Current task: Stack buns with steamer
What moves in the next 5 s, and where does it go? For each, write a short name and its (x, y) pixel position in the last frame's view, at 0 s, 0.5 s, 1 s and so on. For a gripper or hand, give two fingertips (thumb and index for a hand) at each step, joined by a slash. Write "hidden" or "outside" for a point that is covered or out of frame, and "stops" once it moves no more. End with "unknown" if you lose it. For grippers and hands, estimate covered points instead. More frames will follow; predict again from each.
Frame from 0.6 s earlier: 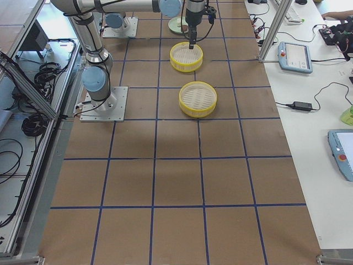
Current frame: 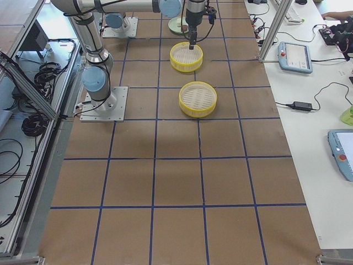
yellow steamer basket: (198, 99) (198, 99) (198, 99) (198, 99) (198, 99) (197, 96) (195, 92) (194, 87) (194, 74) (195, 61) (194, 51)
right gripper: (191, 49)/(191, 46) (194, 71)/(195, 68) (197, 90)/(197, 86) (199, 102)/(199, 98) (201, 114)/(201, 110) (201, 110)/(201, 106) (200, 106)/(200, 103) (200, 100)/(200, 98) (198, 86)/(198, 84) (196, 72)/(196, 70) (194, 62)/(194, 59)
left gripper: outside outside outside outside (180, 24)/(181, 22) (182, 27)/(182, 24) (183, 29)/(184, 26) (185, 31)/(185, 28) outside outside outside

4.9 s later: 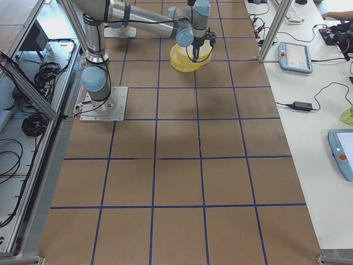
yellow steamer basket: (195, 51) (192, 50) (189, 49) stops
right gripper: (195, 62)/(195, 60) (193, 61)/(193, 59) (190, 60)/(190, 58) (187, 59)/(188, 57) (187, 60)/(188, 58) (187, 58)/(188, 55) (188, 51)/(188, 48) (186, 46)/(187, 44) stops
human hand: (324, 18)/(321, 15) (324, 18)/(321, 15) (324, 18)/(321, 15) (324, 18)/(321, 15) (324, 18)/(321, 15) (324, 18)/(321, 15) (324, 18)/(321, 15) (319, 11)/(317, 8) (312, 8)/(308, 4) (304, 9)/(297, 5) (314, 14)/(308, 10)

